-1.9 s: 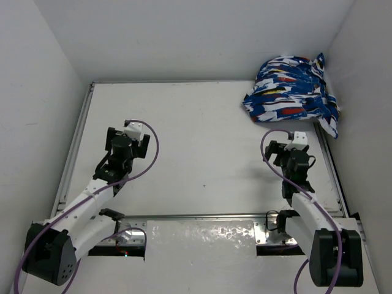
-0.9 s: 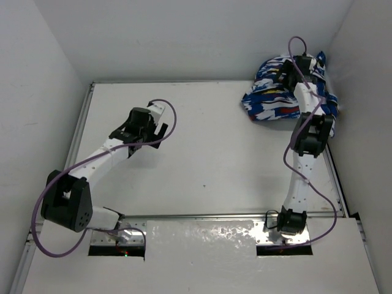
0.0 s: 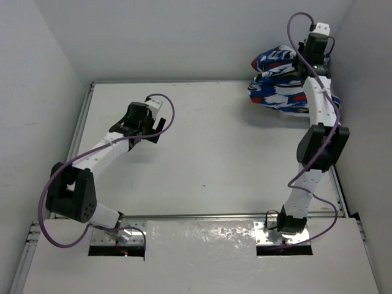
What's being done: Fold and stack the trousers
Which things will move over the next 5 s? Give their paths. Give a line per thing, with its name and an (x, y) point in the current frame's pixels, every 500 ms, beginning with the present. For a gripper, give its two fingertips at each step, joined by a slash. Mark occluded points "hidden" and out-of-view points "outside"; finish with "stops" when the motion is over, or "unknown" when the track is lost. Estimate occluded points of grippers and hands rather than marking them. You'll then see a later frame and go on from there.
blue patterned trousers: (289, 84) (282, 65) (223, 76) (182, 131) (176, 146) (175, 144) (177, 138) (173, 136) (171, 135) (169, 130) (176, 125)
robot's left gripper: (134, 125)/(153, 133) (138, 104)/(159, 111) (121, 86)/(144, 87) (105, 86)/(129, 88) (141, 168)/(151, 185) (138, 173)/(138, 173) (89, 104)/(105, 111) (105, 128)/(116, 135) (109, 166)/(123, 178) (112, 155)/(112, 155) (64, 103)/(64, 103)
robot's right gripper: (302, 58)/(302, 58) outside outside (194, 85)/(212, 83) (219, 112)/(233, 111) (217, 117)/(223, 118) (243, 133)/(243, 133) (243, 112)/(258, 118) (237, 135)/(251, 140) (242, 134)/(242, 134) (276, 116)/(276, 116)

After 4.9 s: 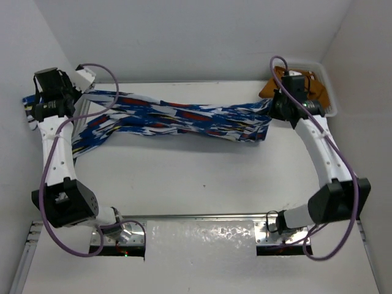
blue patterned trousers: (173, 121) (186, 140) (185, 143) (184, 143) (186, 143) (184, 140) (184, 139) (184, 139) (184, 140) (189, 150) (195, 165)
robot's left gripper: (60, 98)/(60, 98) (85, 154)/(85, 154) (50, 161)/(63, 163) (66, 187)/(78, 184) (84, 179)/(84, 179) (64, 118)/(81, 122) (51, 156)/(70, 152) (72, 152)/(86, 147) (80, 156)/(80, 156) (74, 175)/(74, 175) (75, 200)/(79, 200)
robot's right gripper: (273, 113)/(273, 113) (269, 130)/(269, 130) (270, 132)/(270, 132) (270, 127)/(270, 127) (274, 132)/(274, 132) (281, 132)/(281, 132) (280, 132)/(280, 132) (282, 133)/(282, 133) (285, 134)/(285, 134) (303, 148)/(303, 148) (306, 171)/(321, 187)

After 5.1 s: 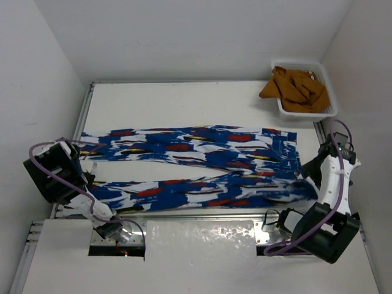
blue patterned trousers: (196, 169) (197, 172) (196, 172) (199, 166) (201, 163) (201, 163) (201, 163) (200, 163) (202, 160) (206, 160) (207, 160)
robot's left gripper: (72, 204)/(82, 205) (57, 145)/(74, 147) (90, 146)/(104, 147) (88, 122)/(103, 124) (76, 118)/(97, 119) (60, 214)/(82, 206) (63, 225)/(83, 219) (77, 215)/(77, 215) (52, 185)/(52, 185) (82, 182)/(88, 185) (98, 189)/(101, 192)
robot's right gripper: (308, 178)/(322, 196) (303, 137)/(316, 146) (278, 148)/(285, 152) (276, 133)/(283, 138) (287, 116)/(302, 125) (293, 170)/(307, 183) (289, 178)/(303, 193) (288, 196)/(291, 200) (308, 172)/(308, 172) (312, 166)/(312, 166) (309, 167)/(309, 167)

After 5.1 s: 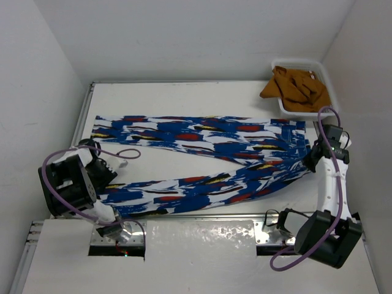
blue patterned trousers: (207, 160) (205, 151) (201, 151) (201, 151) (201, 150) (204, 143) (213, 136) (213, 136) (209, 135) stops
robot's left gripper: (97, 188)/(101, 192) (83, 173)/(88, 175) (83, 150)/(91, 159) (84, 171)/(89, 183) (83, 180)/(86, 190) (78, 147)/(79, 147) (89, 116)/(89, 116) (96, 113)/(97, 113) (77, 98)/(94, 100) (83, 128)/(95, 126) (92, 128)/(103, 127)
robot's right gripper: (309, 166)/(309, 166) (304, 166)/(304, 166) (301, 161)/(301, 161) (301, 161)/(301, 161) (301, 161)/(301, 161) (308, 151)/(308, 151) (307, 127)/(307, 127) (302, 120)/(302, 121) (303, 99)/(312, 103) (282, 131)/(293, 136) (271, 145)/(282, 150)

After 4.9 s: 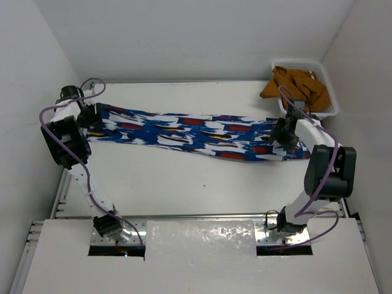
robot's left gripper: (91, 128)/(102, 126) (98, 126)/(102, 125) (94, 122)/(102, 120) (89, 116)/(98, 114) (96, 122)/(100, 121) (97, 122)/(97, 122) (90, 113)/(90, 113) (92, 129)/(95, 129) (94, 130)/(94, 130) (80, 114)/(80, 114) (82, 141)/(82, 141)

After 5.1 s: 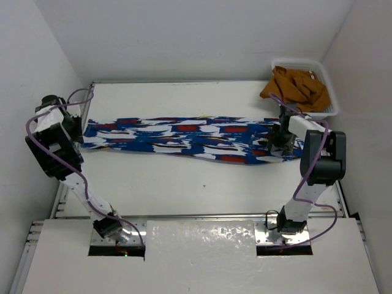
robot's left gripper: (82, 142)/(82, 142) (83, 94)/(83, 94) (83, 109)/(83, 109) (76, 147)/(82, 147) (71, 127)/(84, 127) (121, 146)/(130, 148) (118, 146)/(128, 148) (64, 128)/(80, 123) (73, 152)/(88, 146) (82, 148)/(82, 148) (79, 113)/(80, 113)
robot's right gripper: (272, 151)/(282, 154) (272, 151)/(282, 154) (272, 151)/(282, 154) (272, 150)/(283, 154) (285, 133)/(292, 136) (222, 126)/(222, 126) (224, 124)/(224, 124) (246, 108)/(248, 109) (253, 132)/(256, 132) (256, 130)/(259, 131) (258, 143)/(261, 143)

